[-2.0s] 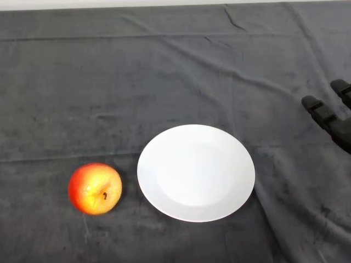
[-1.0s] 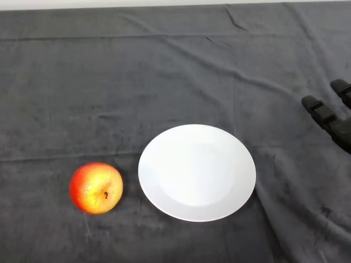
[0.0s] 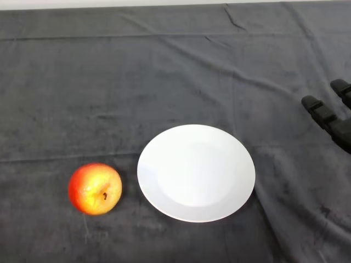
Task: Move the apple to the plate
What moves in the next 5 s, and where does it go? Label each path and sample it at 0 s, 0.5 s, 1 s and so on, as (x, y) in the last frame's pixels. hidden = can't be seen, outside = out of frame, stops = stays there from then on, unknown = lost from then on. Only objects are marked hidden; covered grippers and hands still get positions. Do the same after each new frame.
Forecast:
red and yellow apple: (95, 188) (95, 188) (95, 188) (95, 188) (95, 188) (95, 188) (95, 188) (95, 188) (95, 182) (99, 172) (139, 155)
robot's left hand: outside outside outside (18, 122) (23, 149) (51, 175) (68, 179) (92, 179) (115, 186) (116, 182) (152, 161)

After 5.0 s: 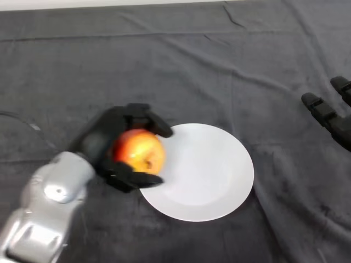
red and yellow apple: (139, 155) (182, 142) (196, 152) (206, 153) (208, 152) (202, 150) (204, 154) (211, 151) (205, 153) stops
robot's left hand: (152, 161) (201, 149) (213, 162) (222, 159) (213, 145) (156, 107) (57, 77) outside outside stops

